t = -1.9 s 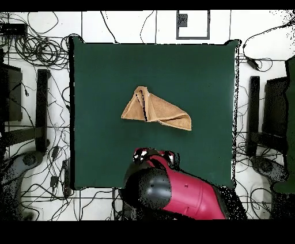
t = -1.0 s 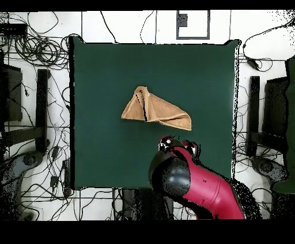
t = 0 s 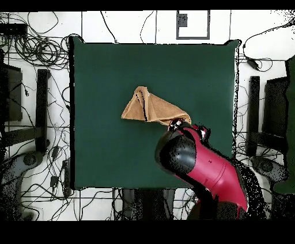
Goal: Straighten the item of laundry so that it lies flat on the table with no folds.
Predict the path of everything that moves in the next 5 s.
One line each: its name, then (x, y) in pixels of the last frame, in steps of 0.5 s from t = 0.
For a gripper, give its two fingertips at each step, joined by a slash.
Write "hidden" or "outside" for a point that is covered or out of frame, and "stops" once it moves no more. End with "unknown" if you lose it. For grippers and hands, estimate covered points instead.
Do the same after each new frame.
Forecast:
gripper: (188, 116)/(198, 121) (195, 92)/(205, 97) (198, 80)/(208, 86) (197, 76)/(207, 81) (190, 70)/(199, 76) (174, 72)/(184, 78) (155, 80)/(165, 84) (151, 80)/(161, 84) (161, 82)/(171, 86) (164, 82)/(173, 87) (153, 81)/(162, 85)

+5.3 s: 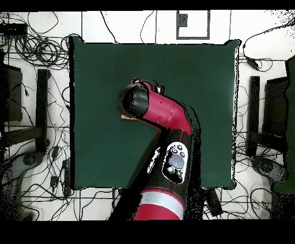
gripper: (146, 81)/(156, 85) (148, 81)/(157, 85) (151, 86)/(160, 90) (148, 85)/(157, 89) (141, 83)/(150, 87) (136, 84)/(145, 88) (134, 92)/(143, 95) (144, 100)/(153, 105) (150, 103)/(159, 107) (152, 103)/(161, 107) (157, 96)/(165, 101)

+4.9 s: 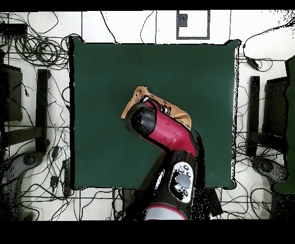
gripper: (155, 98)/(163, 103) (156, 91)/(164, 97) (139, 92)/(147, 97) (130, 98)/(138, 103) (140, 107)/(149, 111) (142, 107)/(151, 112) (142, 109)/(150, 114) (145, 109)/(152, 114) (148, 108)/(156, 113) (147, 104)/(155, 109) (147, 101)/(154, 106)

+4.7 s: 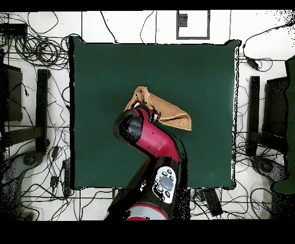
tan towel: (155, 110) (155, 110) (155, 110) (155, 110) (155, 110) (155, 110) (155, 111) (156, 111) (156, 111) (157, 112) (161, 112)
gripper: (147, 103)/(155, 108) (146, 101)/(153, 106) (142, 100)/(150, 106) (142, 102)/(150, 107) (140, 104)/(148, 109) (136, 105)/(144, 110) (143, 113)/(151, 118) (152, 117)/(152, 117) (150, 116)/(150, 116) (155, 114)/(155, 114) (181, 108)/(181, 108)

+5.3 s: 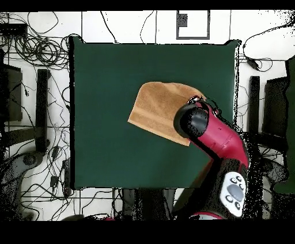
tan towel: (168, 111) (175, 106) (174, 104) (174, 104) (174, 103) (175, 103) (176, 101) (180, 98) (184, 97) stops
gripper: (210, 101)/(210, 101) (217, 88)/(217, 88) (210, 85)/(210, 85) (213, 84)/(213, 84) (213, 84)/(213, 84) (208, 85)/(208, 85) (207, 86)/(207, 86) (212, 87)/(212, 87) (221, 85)/(221, 85) (219, 90)/(219, 90) (215, 94)/(215, 94)

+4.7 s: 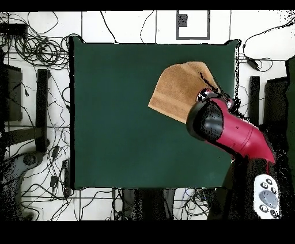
tan towel: (186, 95) (185, 95) (183, 96) (177, 106) (185, 125) (187, 139) (177, 151) (179, 154) (183, 155) (184, 156) (186, 159)
gripper: (219, 91)/(219, 91) (214, 95)/(214, 95) (202, 104)/(202, 104) (192, 126)/(192, 126) (199, 143)/(199, 143) (192, 166)/(192, 166) (187, 178)/(187, 178) (190, 181)/(190, 181) (194, 185)/(194, 185) (198, 186)/(198, 186) (198, 190)/(198, 190)

